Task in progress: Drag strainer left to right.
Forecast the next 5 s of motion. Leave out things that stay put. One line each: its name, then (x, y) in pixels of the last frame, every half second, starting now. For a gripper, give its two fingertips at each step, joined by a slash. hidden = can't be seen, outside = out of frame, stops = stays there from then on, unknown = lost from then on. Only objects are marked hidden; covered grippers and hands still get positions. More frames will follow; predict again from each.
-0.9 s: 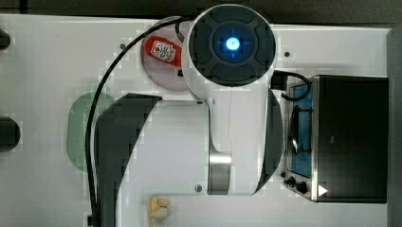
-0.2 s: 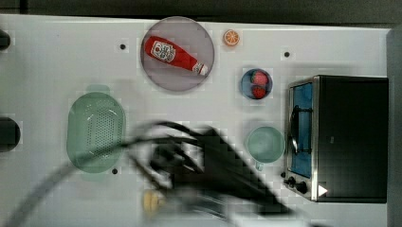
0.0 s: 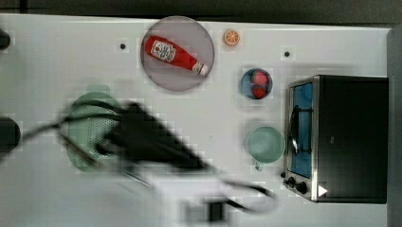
green oval strainer: (97, 132) (97, 132) (97, 132) (97, 132) (100, 132) (102, 131) (116, 131) (147, 131) (174, 131) (204, 131) (216, 134)
gripper: (174, 172)/(131, 134) (71, 165)/(45, 140) (71, 163)/(61, 134) (87, 141)/(85, 115) (113, 151)/(113, 126) (121, 146)/(122, 120) (137, 146)/(139, 121) (165, 144)/(167, 119) (194, 142)/(195, 117) (219, 144)/(221, 119) (237, 150)/(237, 126)

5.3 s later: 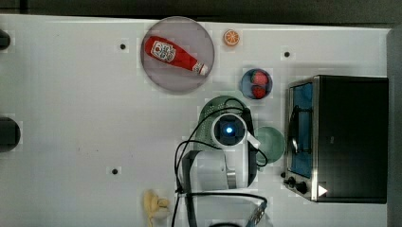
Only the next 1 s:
gripper: (231, 149)/(228, 124) (223, 139)/(214, 109) (220, 153)/(203, 118)

